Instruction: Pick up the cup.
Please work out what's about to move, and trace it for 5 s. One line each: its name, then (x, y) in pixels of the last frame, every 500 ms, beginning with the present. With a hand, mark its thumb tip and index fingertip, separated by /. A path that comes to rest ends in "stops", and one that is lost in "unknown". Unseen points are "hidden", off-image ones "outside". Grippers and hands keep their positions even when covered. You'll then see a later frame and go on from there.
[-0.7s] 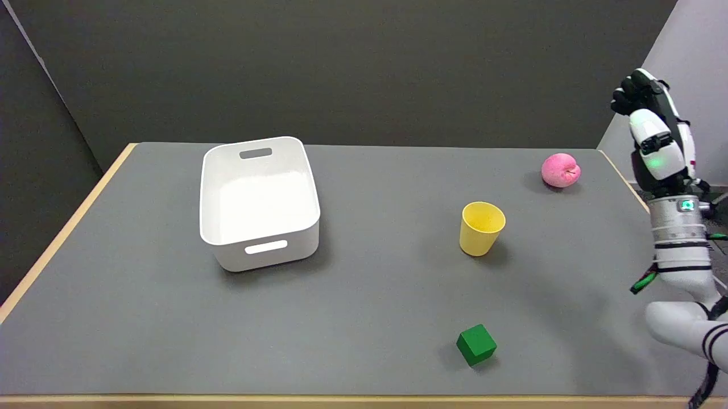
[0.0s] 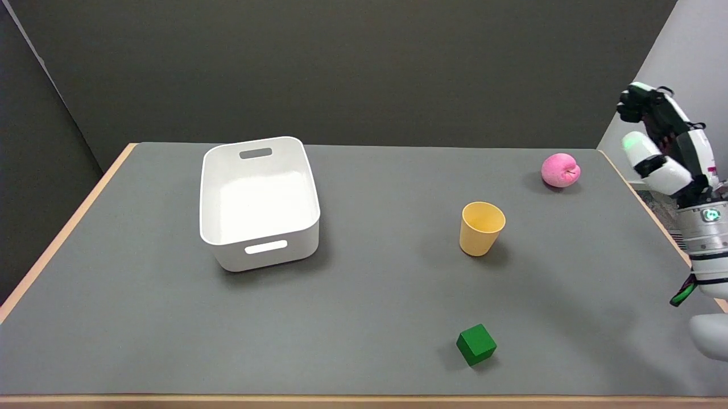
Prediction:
five-fingered robot hand: (629, 137)/(624, 92) (573, 160)/(567, 118) (516, 183)/(509, 144) (511, 199)/(507, 159) (512, 207)/(516, 159) (518, 200)/(516, 159) (512, 198)/(505, 167) (496, 201)/(488, 176) (481, 201)/(473, 177) (466, 208)/(460, 183) (459, 221)/(461, 181)

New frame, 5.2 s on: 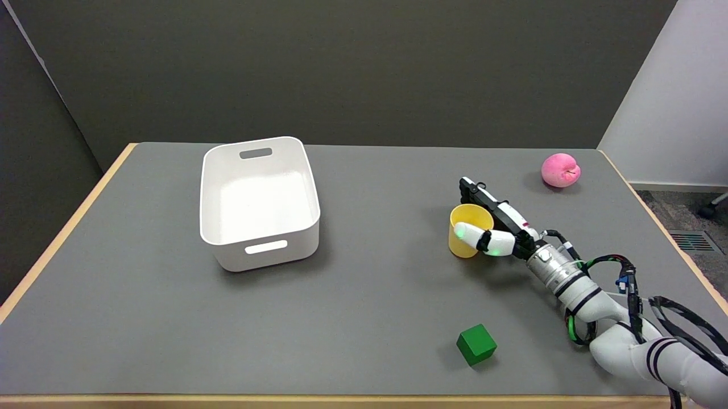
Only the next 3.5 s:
yellow plastic cup: (470, 231) (471, 229) (470, 228) (470, 228) (465, 230) (460, 232) (455, 234) (447, 233)
five-fingered robot hand: (456, 226)/(462, 181) (460, 228)/(465, 182) (477, 208)/(477, 170) (479, 223)/(475, 184) (467, 229)/(465, 188) (456, 236)/(454, 192) (445, 242)/(444, 195) (434, 246)/(431, 196)

